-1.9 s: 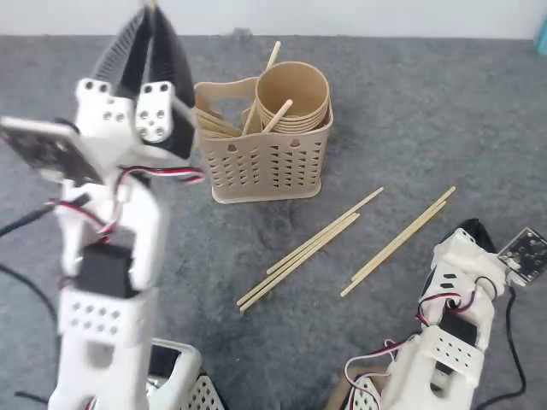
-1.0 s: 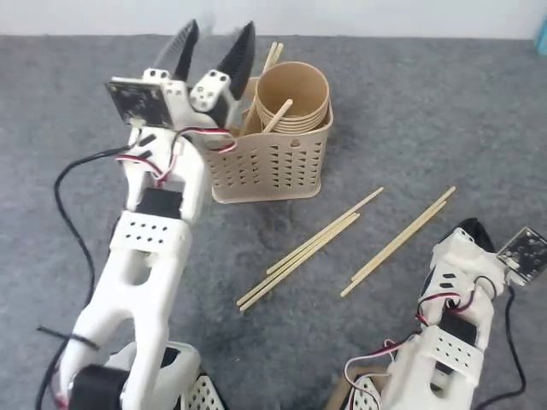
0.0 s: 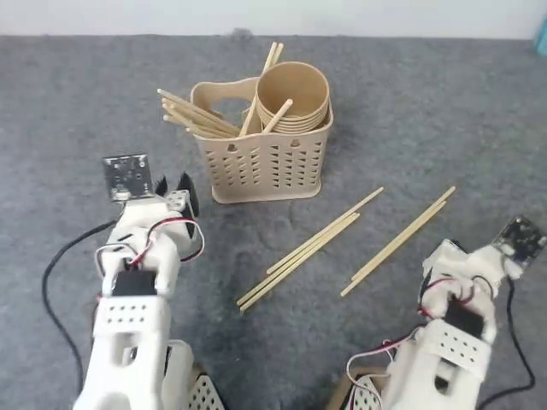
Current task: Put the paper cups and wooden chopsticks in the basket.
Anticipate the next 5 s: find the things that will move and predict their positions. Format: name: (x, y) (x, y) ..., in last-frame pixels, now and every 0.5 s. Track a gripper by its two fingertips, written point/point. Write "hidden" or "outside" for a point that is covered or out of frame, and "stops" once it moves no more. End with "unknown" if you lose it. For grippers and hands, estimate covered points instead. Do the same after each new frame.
wooden chopstick: (403, 233) (403, 233) (404, 233) (404, 232) (405, 240) (407, 247) (409, 249) (409, 249) (409, 251) (410, 256) (411, 260)
wooden chopstick: (393, 249) (393, 249) (393, 249) (393, 249) (392, 250) (395, 257) (397, 260) (397, 260) (398, 261) (399, 265) (400, 268)
left gripper: (163, 176)/(185, 173) (174, 194)/(198, 189) stops
right gripper: (451, 243)/(458, 243) (440, 241)/(454, 245) (435, 206)/(459, 216) (433, 199)/(463, 212) (431, 199)/(462, 214) (434, 213)/(467, 227) (424, 224)/(458, 237) (396, 229)/(432, 242) (382, 236)/(418, 249) (390, 246)/(424, 260) (398, 254)/(426, 267)

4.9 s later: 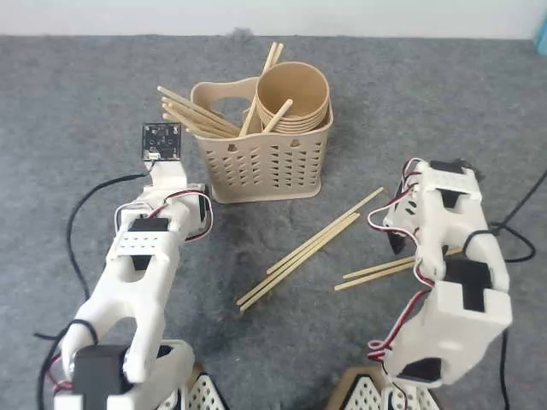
wooden chopstick: (411, 261) (408, 256) (405, 211) (403, 139) (324, 86) (248, 37) (243, 28) (257, 51) (263, 67) stops
wooden chopstick: (400, 268) (398, 266) (396, 223) (393, 153) (317, 101) (245, 50) (242, 40) (236, 73) (223, 99) stops
left gripper: (175, 198)/(198, 193) (175, 198)/(198, 193) (175, 198)/(198, 193) (175, 198)/(198, 193) (175, 198)/(198, 193) (175, 198)/(198, 193) (175, 197)/(198, 191) (175, 195)/(197, 189) (175, 195)/(197, 188) (172, 192)/(190, 187) (176, 184)/(186, 182)
right gripper: (397, 254)/(428, 268) (401, 253)/(417, 260) (401, 212)/(410, 216) (396, 143)/(406, 148) (314, 90)/(330, 92) (237, 36)/(255, 35) (231, 23)/(251, 20) (275, 52)/(308, 44) (359, 125)/(400, 119) (411, 214)/(440, 220) (410, 238)/(430, 246)

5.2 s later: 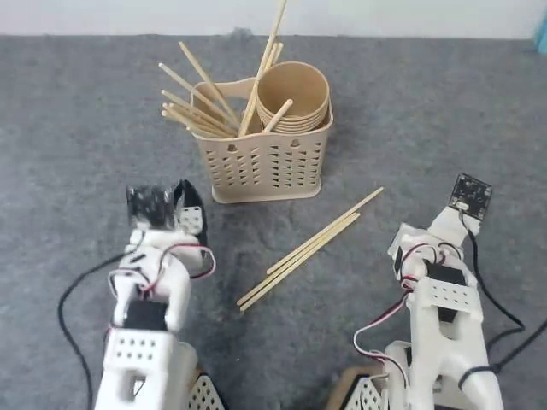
wooden chopstick: (325, 231) (325, 231) (325, 231) (325, 231) (320, 224) (309, 212) (294, 197) (291, 186) (214, 90) (238, 96) (245, 99)
wooden chopstick: (300, 262) (300, 262) (300, 262) (300, 262) (296, 257) (307, 257) (327, 264) (332, 266) stops
left gripper: (179, 181)/(185, 179) (261, 210)/(282, 222) (283, 214)/(312, 231) (281, 233)/(306, 253) (285, 242)/(299, 254) (286, 231)/(295, 237) (280, 208)/(289, 213) (286, 184)/(297, 188) (208, 89)/(220, 91) (220, 59)/(243, 64) (162, 93)/(193, 91)
right gripper: (409, 245)/(426, 254) (426, 244)/(441, 254) stops

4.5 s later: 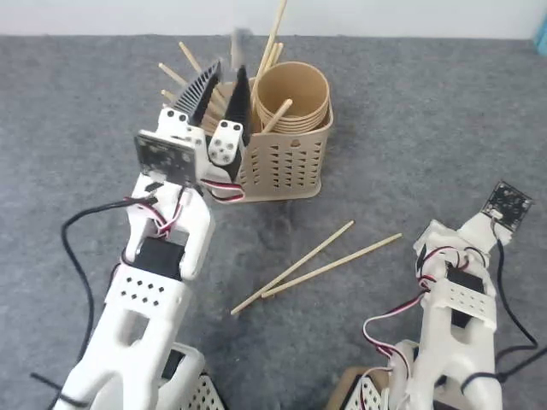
wooden chopstick: (238, 96) (245, 99) (252, 102) stops
wooden chopstick: (292, 267) (292, 267) (292, 267) (292, 267) (292, 267) (292, 267) (292, 267) (288, 259) hidden (282, 251) (283, 248)
left gripper: (220, 59)/(243, 64) (162, 93)/(193, 91) (104, 127)/(144, 119) (145, 189)/(183, 184) (200, 215)/(235, 220) (226, 232)/(256, 241) (264, 249)/(287, 268) (285, 255)/(292, 261) (275, 260)/(283, 265) (274, 251)/(281, 257) (274, 248)/(281, 254)
right gripper: (429, 244)/(444, 254) (429, 244)/(444, 254) (429, 244)/(444, 254) (426, 245)/(441, 255) (426, 245)/(441, 255) (426, 245)/(441, 255) (426, 245)/(441, 255) (426, 245)/(441, 255) (424, 247)/(440, 256) (426, 239)/(444, 251) (391, 230)/(409, 243)

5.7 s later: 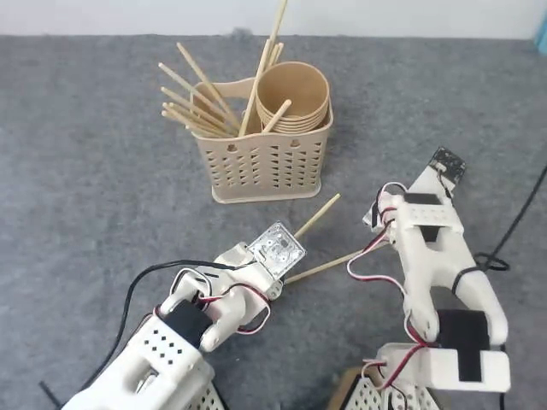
wooden chopstick: (331, 264) (331, 264) (331, 265) (331, 265) (344, 280) (365, 279) (384, 138) (310, 34) (278, 41) (262, 73) (246, 104)
right gripper: (382, 231)/(403, 244) (386, 232)/(404, 244) (389, 234)/(404, 244) (393, 236)/(404, 243) (394, 236)/(404, 243) (409, 223)/(418, 228) (442, 88)/(452, 90) (355, 12)/(366, 12) (339, 45)/(360, 44) (348, 102)/(381, 99) (356, 159)/(402, 154)

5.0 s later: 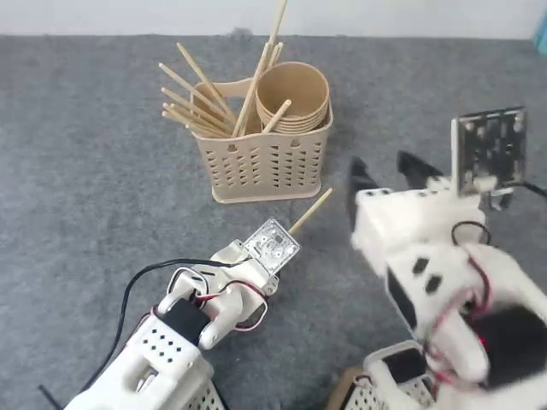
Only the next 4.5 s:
wooden chopstick: (279, 243) (273, 235) (267, 226) (216, 154) (205, 70) (225, 101) (240, 115) stops
left gripper: (270, 244)/(277, 250) (266, 233)/(275, 238) (262, 223)/(272, 226) (215, 155)/(225, 153) (201, 67)/(212, 64) (204, 58)/(226, 58) (189, 83)/(220, 83) (179, 151)/(191, 150) (161, 199)/(168, 198) (161, 223)/(168, 223)
right gripper: (356, 159)/(402, 154) (376, 183)/(404, 180) (395, 208)/(406, 207) (399, 211)/(406, 210) (399, 211)/(406, 210) (399, 211)/(406, 210) (399, 211)/(406, 210) (396, 223)/(403, 222) (372, 249)/(379, 248) (350, 277)/(356, 275)

